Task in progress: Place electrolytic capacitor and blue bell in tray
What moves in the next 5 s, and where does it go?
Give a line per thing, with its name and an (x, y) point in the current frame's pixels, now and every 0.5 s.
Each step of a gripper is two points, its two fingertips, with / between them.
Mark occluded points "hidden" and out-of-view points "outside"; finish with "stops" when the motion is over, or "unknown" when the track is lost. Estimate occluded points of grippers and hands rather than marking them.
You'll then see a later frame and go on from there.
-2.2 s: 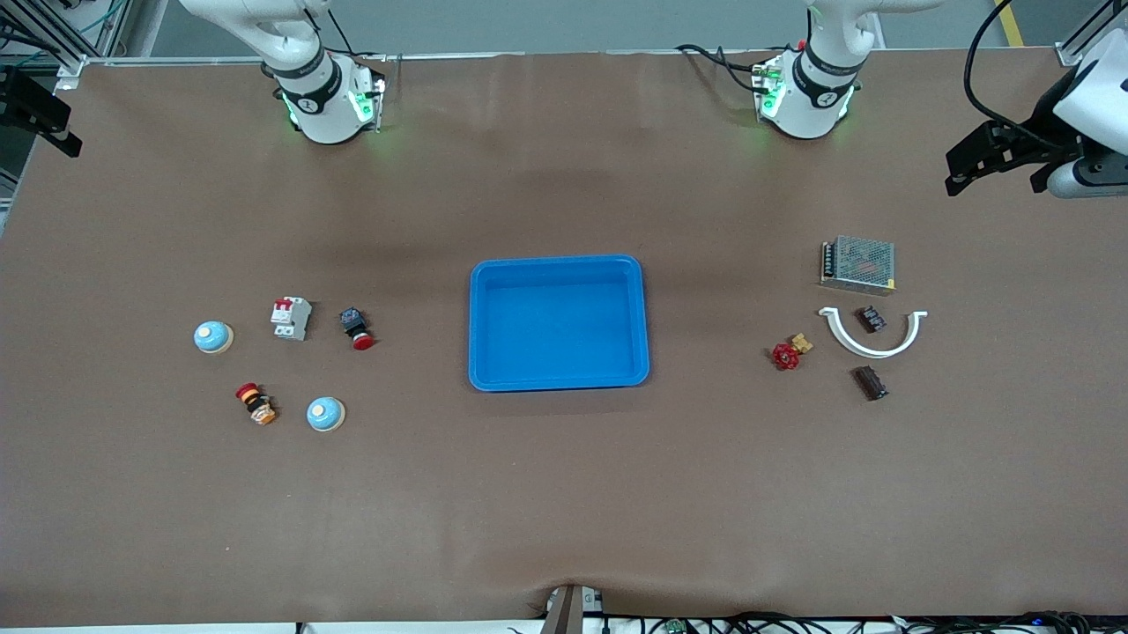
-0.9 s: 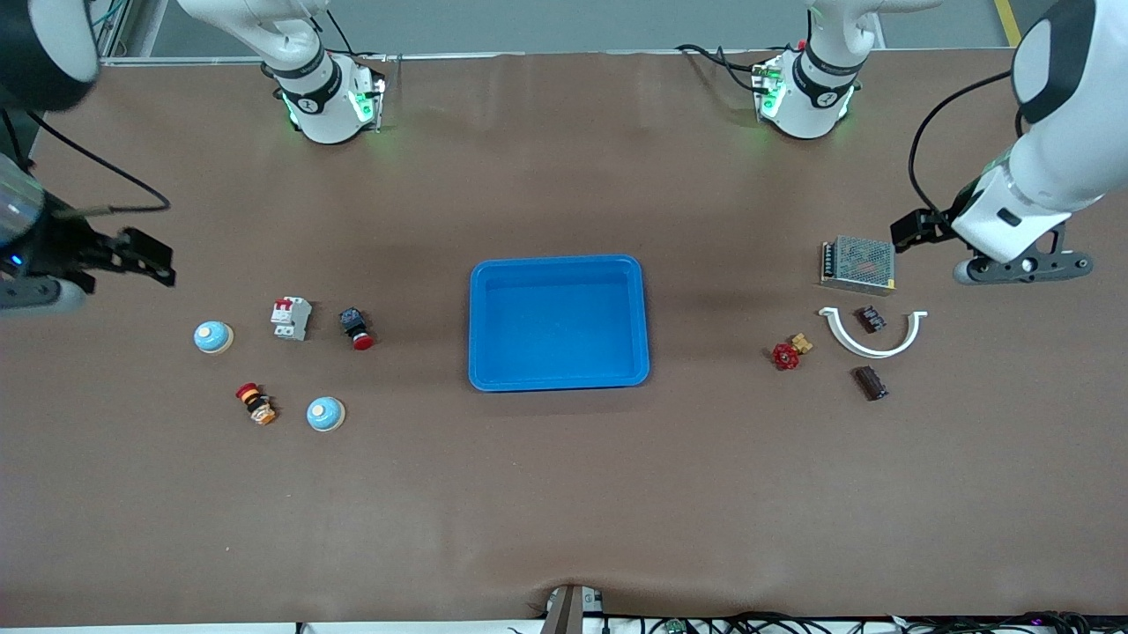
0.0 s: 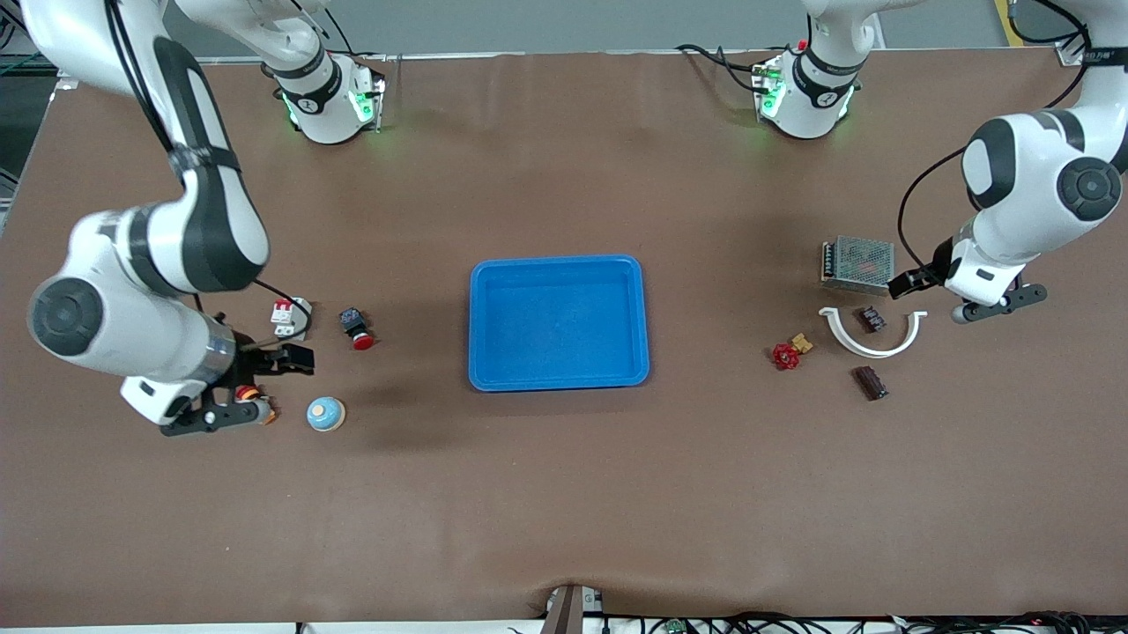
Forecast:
blue bell: (326, 414) (326, 414) (326, 414) (326, 414) (326, 414) (326, 414) (326, 414) (326, 414) (326, 414) (330, 413) (362, 402)
black electrolytic capacitor: (871, 319) (871, 319) (871, 319) (871, 320) (853, 318) (803, 314) (740, 308) (668, 303) (618, 308) (602, 307) (606, 303)
robot's left gripper: (894, 296)/(935, 282) (878, 315)/(904, 303) (863, 326)/(887, 315) (863, 327)/(876, 320) (850, 330)/(864, 322) (798, 325)/(812, 317) (731, 316)/(744, 307) (664, 311)/(675, 300) (615, 316)/(625, 304) (598, 312)/(607, 300) (598, 323)/(618, 294)
robot's right gripper: (255, 381)/(310, 370) (267, 404)/(317, 385) (281, 406)/(328, 386) (291, 417)/(337, 396) (294, 427)/(339, 404) (298, 430)/(342, 405) (304, 427)/(346, 403) (305, 427)/(347, 403) (314, 424)/(343, 409) (314, 423)/(343, 408) (347, 408)/(379, 397)

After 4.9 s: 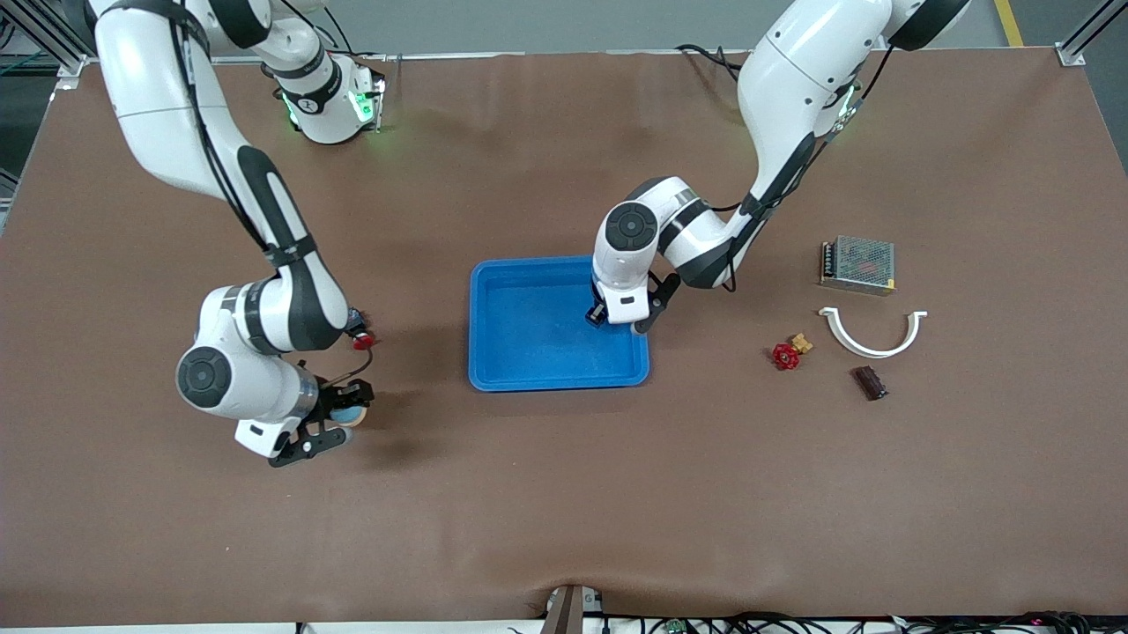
blue bell: (347, 409) (425, 373) (488, 338) (504, 320) (520, 303) (525, 295) stops
robot's left gripper: (598, 319)/(615, 295) (610, 336)/(634, 297) (685, 356)/(711, 313) (755, 372)/(779, 329) (806, 384)/(828, 341) (843, 391)/(869, 351) (852, 395)/(877, 362) (856, 393)/(879, 367) (859, 389)/(874, 372) (860, 389)/(871, 378) (847, 394)/(857, 383)
robot's right gripper: (336, 414)/(366, 402) (411, 376)/(444, 370) (470, 335)/(503, 333) (501, 311)/(533, 309) (502, 309)/(532, 307) (510, 297)/(540, 294) (510, 294)/(540, 290) (507, 291)/(547, 287) (469, 254)/(520, 246) (377, 280)/(431, 266) (273, 314)/(326, 292)

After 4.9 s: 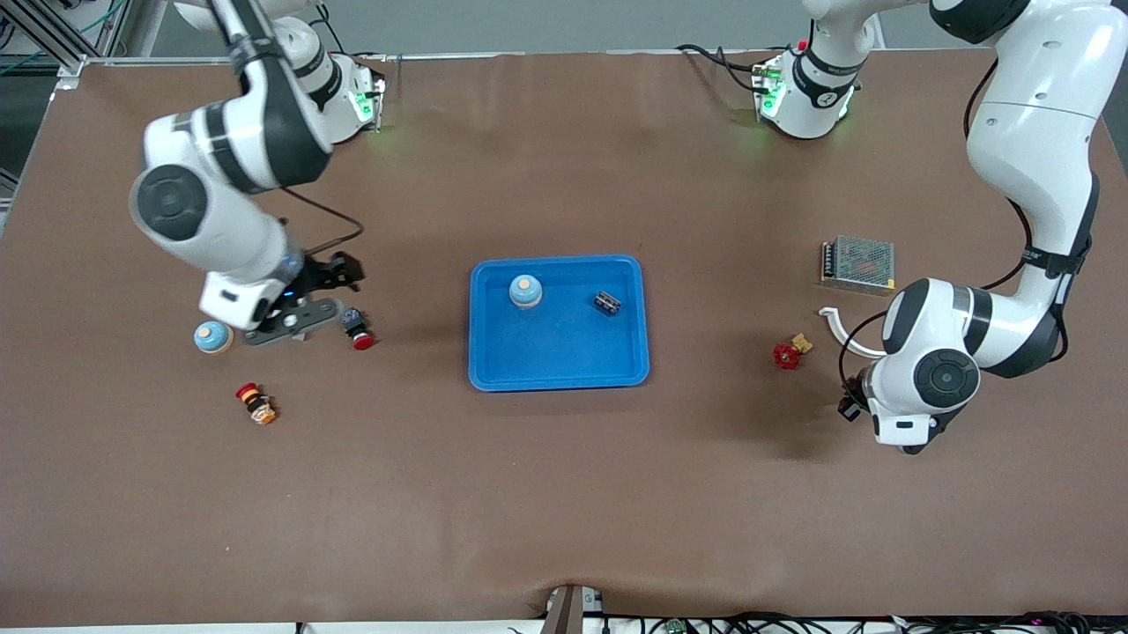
dark brown electrolytic capacitor: (862, 387) (835, 382) (771, 373) (707, 365) (654, 358) hidden hidden hidden hidden (615, 345) (615, 345)
robot's left gripper: (850, 395)/(861, 384) (824, 384)/(834, 372) (756, 367)/(764, 354) (687, 357)/(693, 342) (638, 351)/(644, 337) (611, 346)/(617, 332) (605, 346)/(611, 333) (606, 351)/(613, 335) (601, 377)/(620, 337) (635, 391)/(665, 352) (721, 386)/(762, 347)
robot's right gripper: (297, 308)/(350, 287) (192, 325)/(242, 298) (161, 328)/(209, 299) (145, 331)/(189, 298) (147, 342)/(186, 308) (163, 347)/(201, 313) (177, 349)/(213, 316) (184, 353)/(220, 320) (189, 353)/(224, 321) stops

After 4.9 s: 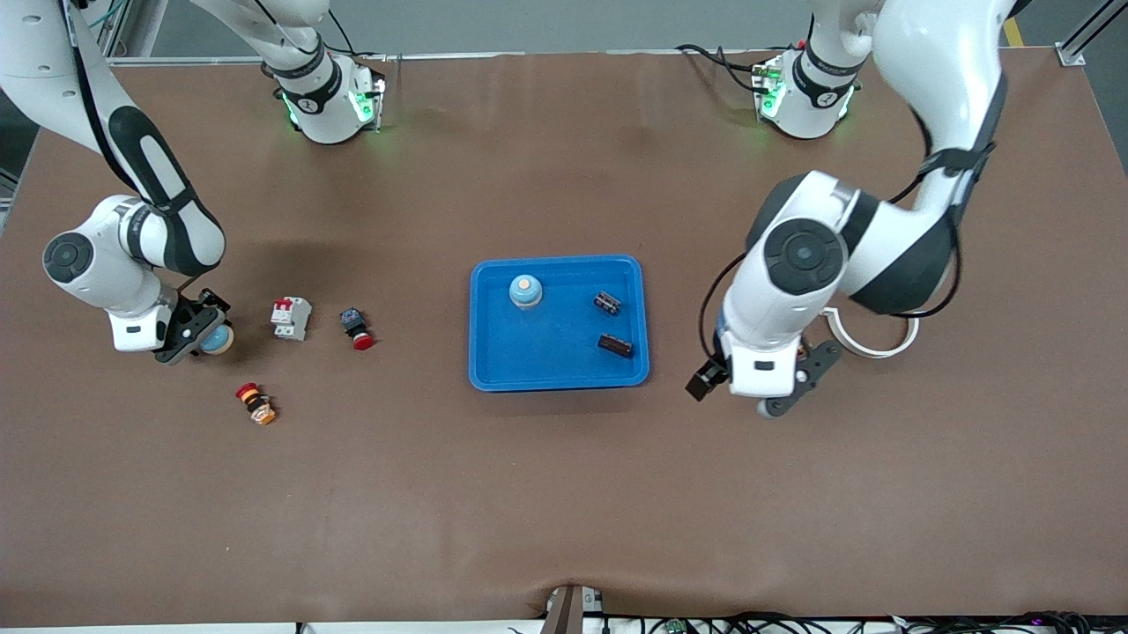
blue bell: (213, 336) (220, 349) (228, 361) (274, 366) (386, 351) (478, 346) (499, 345) (510, 344) stops
robot's left gripper: (705, 389)/(745, 350) (804, 379)/(854, 343) (869, 349)/(934, 326) (889, 316)/(960, 298) (938, 259)/(1014, 247) (956, 222)/(1033, 215) (960, 215)/(1036, 208) (952, 214)/(1029, 208) stops
robot's right gripper: (194, 352)/(224, 324) (205, 353)/(229, 329) (214, 374)/(237, 347) (250, 375)/(282, 350) (363, 354)/(400, 341) (462, 340)/(498, 333) (489, 338)/(523, 333) (494, 338)/(528, 332) (506, 336)/(538, 329) stops

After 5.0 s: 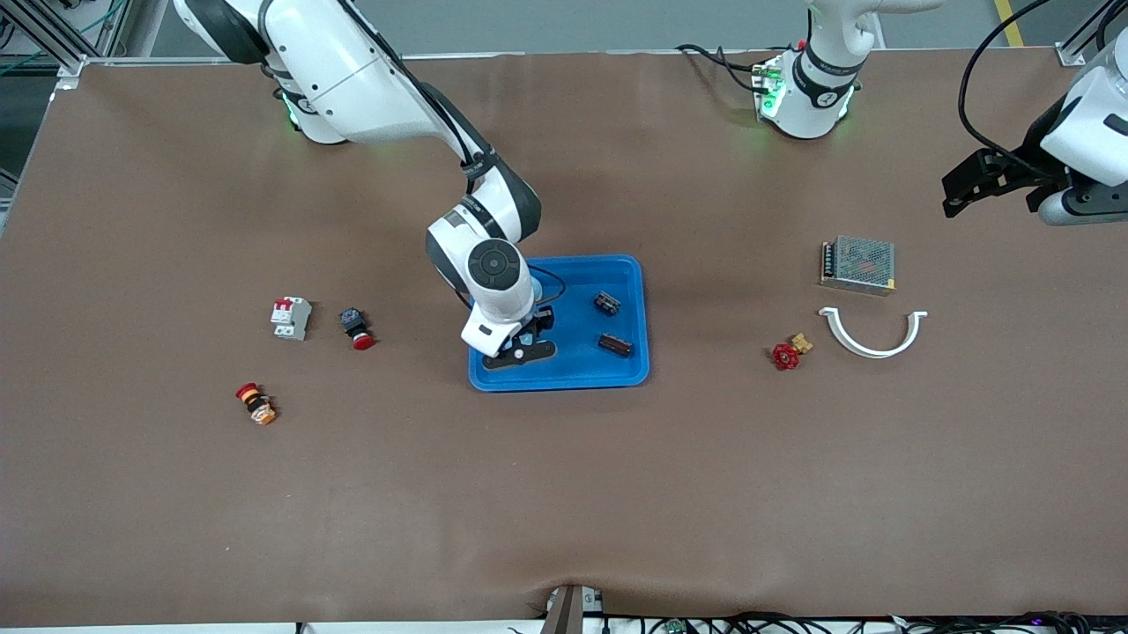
robot's right gripper: (504, 339)/(535, 332) (497, 344)/(541, 334) (467, 296)/(520, 286) (366, 209)/(433, 199) (225, 187)/(300, 177) (95, 205)/(173, 196) (46, 226)/(127, 222) stops

